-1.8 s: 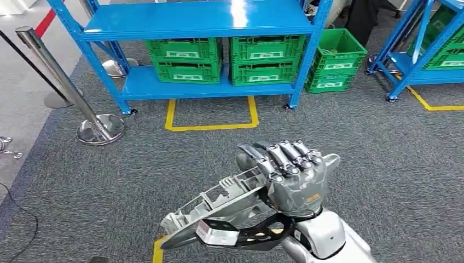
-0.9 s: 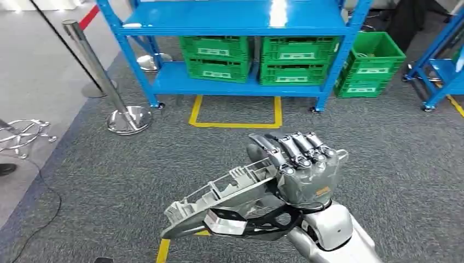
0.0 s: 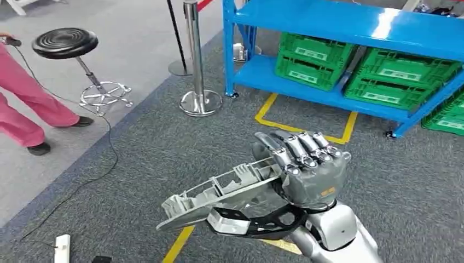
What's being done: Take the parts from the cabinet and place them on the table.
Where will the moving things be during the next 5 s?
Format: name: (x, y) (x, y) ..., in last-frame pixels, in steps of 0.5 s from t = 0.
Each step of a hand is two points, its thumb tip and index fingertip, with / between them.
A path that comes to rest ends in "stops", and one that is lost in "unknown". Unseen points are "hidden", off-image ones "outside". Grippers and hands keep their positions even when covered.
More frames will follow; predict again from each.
silver wheel cover: (254, 193) (260, 194) (254, 193) (247, 191) (239, 189) (239, 190) (241, 192) (242, 193) (238, 191) stops
right robot hand: (257, 144)/(254, 134) (254, 143)/(252, 132) (255, 143)/(254, 134) (250, 141)/(248, 131) (244, 139)/(243, 129) (240, 139)/(237, 129) (235, 140)/(232, 129) (231, 141)/(227, 129) (229, 140)/(226, 129) (227, 140)/(223, 129) (226, 141)/(222, 130)
left robot hand: outside outside outside outside (130, 246)/(138, 251) (133, 245)/(140, 250) (137, 245)/(144, 248) (139, 244)/(146, 247) stops

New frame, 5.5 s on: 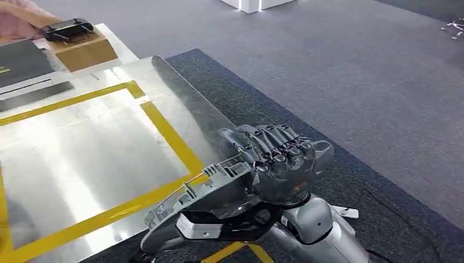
silver wheel cover: (237, 195) (234, 196) (233, 196) (233, 196) (233, 195) (237, 189) (248, 175) (276, 151) (288, 142) (289, 140) (290, 139)
right robot hand: (224, 142)/(220, 130) (224, 143)/(221, 132) (226, 142)/(223, 131) (228, 140)/(226, 128) (230, 137)/(228, 126) (235, 134)/(234, 122) (259, 126)/(261, 109) (304, 113)/(307, 85) (309, 105)/(315, 77) (307, 102)/(311, 74) (307, 102)/(310, 74)

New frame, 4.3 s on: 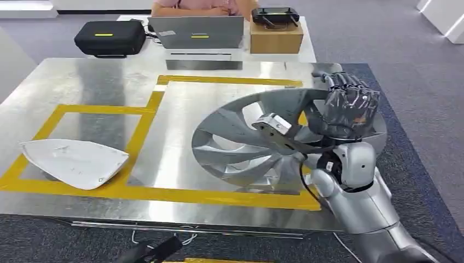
silver wheel cover: (289, 141) (290, 139) (290, 138) (289, 136) (277, 134) (271, 134) (268, 134) (266, 134) (263, 134) (240, 140) (219, 145)
right robot hand: (307, 102)/(312, 74) (307, 102)/(311, 74) (306, 102)/(309, 74) (299, 103)/(299, 75) (277, 106)/(268, 74) (269, 108)/(258, 75) (265, 109)/(253, 76) (262, 109)/(249, 76) (257, 105)/(246, 71) (236, 107)/(244, 62) (220, 113)/(242, 60)
left robot hand: (148, 242)/(153, 243) (145, 242)/(151, 242) (143, 241)/(148, 241) (139, 243)/(143, 240) (138, 242)/(143, 237) stops

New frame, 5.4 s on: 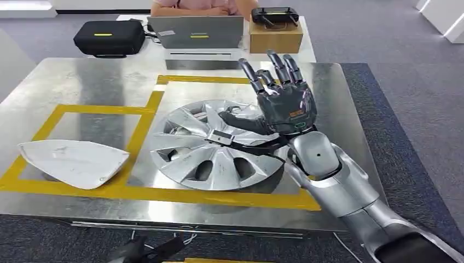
silver wheel cover: (219, 145) (219, 145) (219, 145) (219, 145) (219, 145) (219, 145) (219, 145) (219, 145) (219, 145) (224, 146) (226, 137)
right robot hand: (219, 114)/(241, 60) (219, 114)/(241, 60) (231, 119)/(258, 65) (243, 123)/(275, 69) (249, 124)/(283, 71) (251, 124)/(284, 71) (251, 124)/(284, 72) (249, 126)/(283, 73) (249, 127)/(282, 75) (252, 130)/(285, 78) (250, 132)/(281, 81)
left robot hand: (141, 240)/(147, 236) (144, 240)/(150, 235) (163, 240)/(172, 235) (182, 241)/(193, 235) (190, 241)/(201, 235) (190, 241)/(201, 235) (190, 241)/(201, 235) (188, 241)/(197, 237) stops

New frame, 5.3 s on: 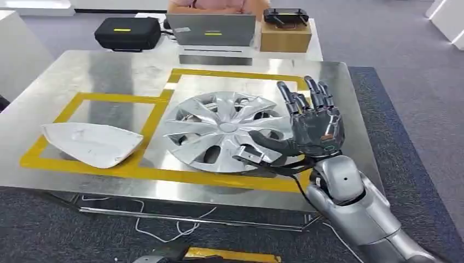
silver wheel cover: (228, 132) (224, 117) (227, 103) (235, 91) (243, 79) (239, 61) (237, 50) (241, 41) (238, 33) (235, 26) (232, 24)
right robot hand: (249, 133)/(279, 82) (250, 133)/(280, 82) (250, 133)/(280, 82) (250, 133)/(280, 83) (250, 133)/(281, 83) (251, 133)/(281, 83) (251, 133)/(282, 83) (258, 138)/(288, 93) (275, 151)/(302, 115) (292, 164)/(316, 138) (327, 190)/(368, 171)

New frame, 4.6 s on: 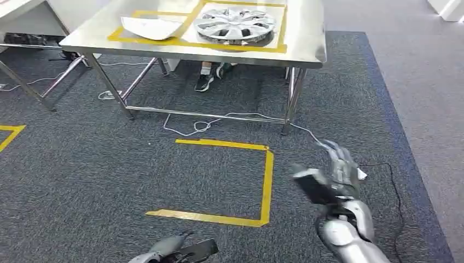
right robot hand: (296, 167)/(319, 142) (335, 195)/(380, 178) (336, 200)/(381, 180) (336, 200)/(381, 180) (336, 200)/(381, 180) (335, 200)/(381, 181) (341, 211)/(386, 196) (352, 230)/(395, 222) (365, 216)/(410, 210) (362, 218)/(407, 212) (352, 232)/(396, 225)

